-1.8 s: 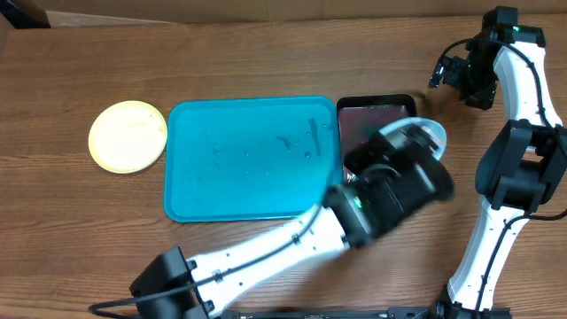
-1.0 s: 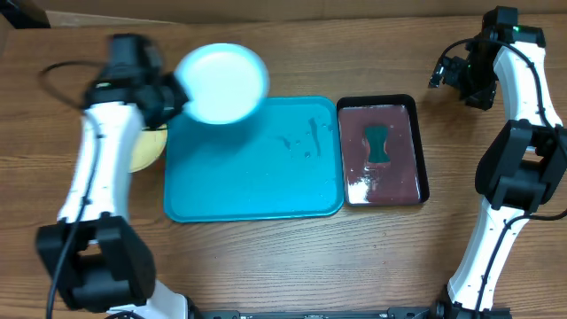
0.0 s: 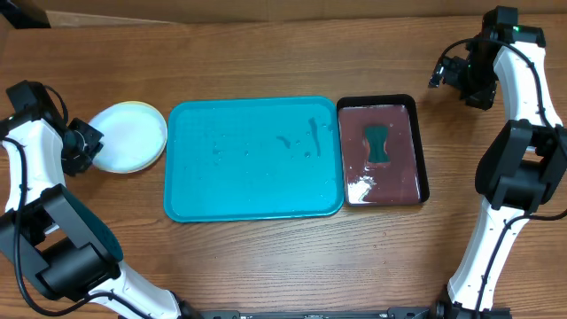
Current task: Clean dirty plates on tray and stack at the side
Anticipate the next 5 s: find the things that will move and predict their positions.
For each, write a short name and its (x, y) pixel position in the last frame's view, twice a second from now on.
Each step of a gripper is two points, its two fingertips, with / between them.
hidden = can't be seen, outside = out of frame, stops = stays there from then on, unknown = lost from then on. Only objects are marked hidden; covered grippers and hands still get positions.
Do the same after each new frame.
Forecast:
robot's left gripper: (92, 161)/(99, 151) (127, 151)/(147, 128) (190, 132)/(221, 117) (211, 131)/(244, 120) stops
robot's right gripper: (430, 87)/(465, 103) (430, 87)/(465, 103) (430, 87)/(465, 103) (430, 87)/(465, 103) (428, 87)/(464, 103) (382, 50)/(425, 56) (390, 48)/(458, 30) (462, 127)/(534, 105) (430, 182)/(490, 160) (411, 179)/(461, 165) (409, 182)/(456, 177)

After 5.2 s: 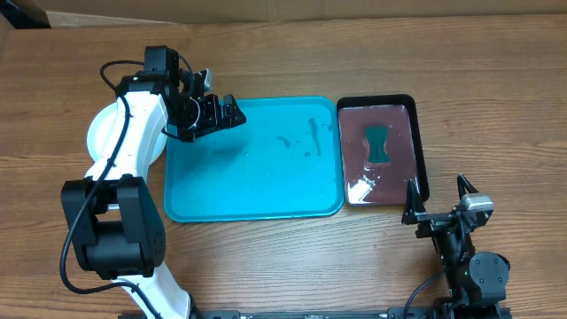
robot's left gripper: (211, 130)/(244, 119) (211, 130)/(244, 119) (211, 130)/(244, 119) (209, 113)/(250, 110) (166, 103)/(220, 106) (146, 151)/(201, 155) (135, 169)/(195, 178) (157, 178)/(205, 179) (163, 187)/(209, 186) stops

